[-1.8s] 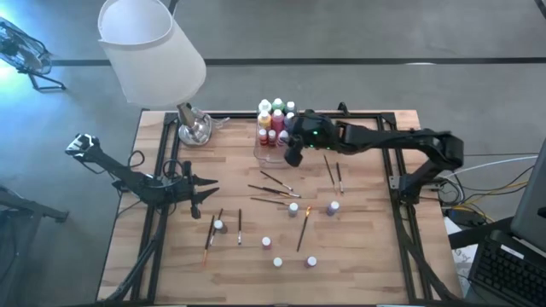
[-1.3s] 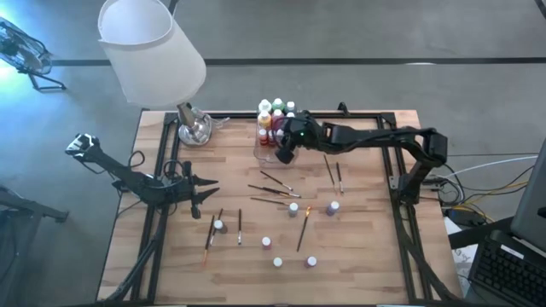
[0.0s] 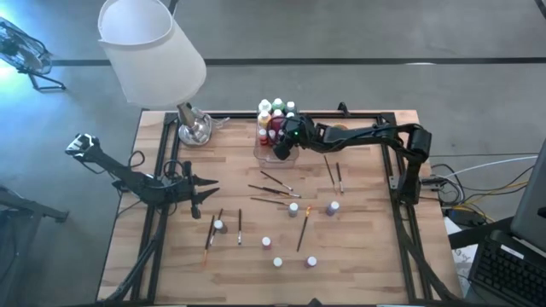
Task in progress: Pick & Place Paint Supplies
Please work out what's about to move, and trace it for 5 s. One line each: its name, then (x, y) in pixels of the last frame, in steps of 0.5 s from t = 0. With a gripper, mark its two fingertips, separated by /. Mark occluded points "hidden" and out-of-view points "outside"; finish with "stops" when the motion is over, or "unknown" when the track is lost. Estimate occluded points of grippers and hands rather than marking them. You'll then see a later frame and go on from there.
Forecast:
robot's right gripper: (278, 135)/(282, 131) (278, 135)/(282, 130) (277, 135)/(283, 129) (278, 132)/(283, 126) (287, 143)/(290, 138) (315, 163)/(316, 161) (331, 176)/(333, 174) (338, 189)/(338, 187) (343, 209)/(343, 208) (349, 211)/(349, 211) (346, 214)/(347, 209)

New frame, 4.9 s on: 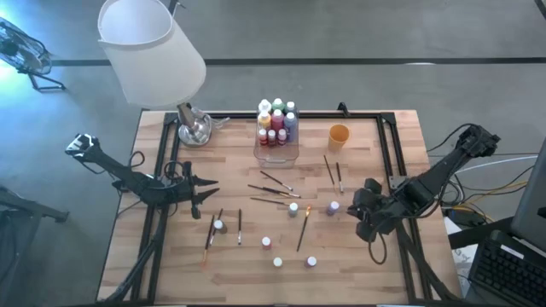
small purple paint bottle: (333, 208) (333, 208) (333, 208) (333, 208) (333, 207) (333, 207) (333, 207) (331, 206) (317, 192) (308, 168) (299, 145)
robot's right gripper: (347, 213)/(348, 210) (340, 212)/(343, 203) (335, 210)/(340, 200) (332, 210)/(338, 200) (329, 208)/(334, 199) (330, 208)/(334, 200) (331, 207)/(334, 202) (329, 208)/(332, 203) (315, 189)/(317, 183) (307, 158)/(309, 152) (298, 143)/(300, 138)

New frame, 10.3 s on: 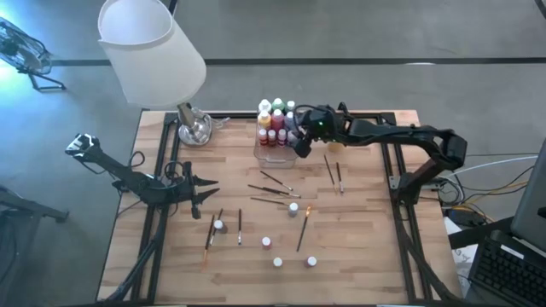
robot's right gripper: (292, 132)/(297, 125) (294, 138)/(297, 132) (310, 160)/(313, 153) (311, 190)/(312, 182) (304, 205)/(306, 195) (299, 212)/(301, 201) (293, 211)/(295, 201) (291, 213)/(293, 202) (290, 210)/(291, 204) (291, 208)/(292, 202) (291, 203)/(292, 197)

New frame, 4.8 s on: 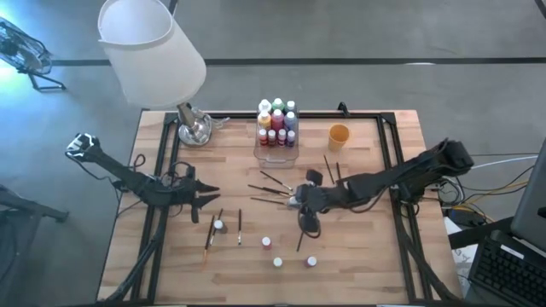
small gray paint bottle: (292, 203) (292, 200) (286, 182) (287, 150) (287, 140) (291, 135) (292, 136) (291, 140) (290, 145) stops
robot's left gripper: (219, 190)/(219, 195) (218, 184)/(219, 190) (214, 176)/(215, 183) (217, 189)/(217, 197) (232, 193)/(231, 200) (238, 191)/(237, 198) stops
robot's right gripper: (291, 204)/(292, 198) (291, 201)/(292, 195) (285, 181)/(286, 175) (285, 149)/(287, 143) (286, 139)/(289, 133) (290, 133)/(293, 128) (291, 135)/(294, 130) (289, 139)/(292, 135) (288, 144)/(291, 139) stops

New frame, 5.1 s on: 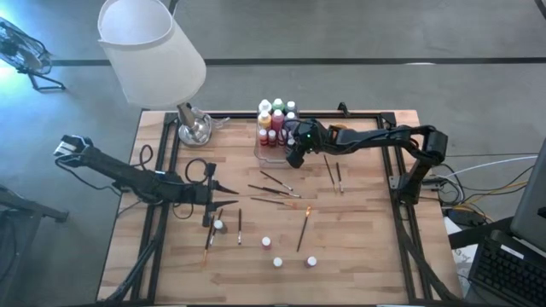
robot's right gripper: (287, 148)/(291, 143) (287, 148)/(291, 142) (286, 146)/(290, 139) (294, 151)/(297, 144) (312, 177)/(315, 169) (320, 208)/(321, 200) (324, 240)/(323, 229) (326, 254)/(325, 245) (324, 263)/(324, 250) (321, 266)/(322, 252) (317, 267)/(318, 252)

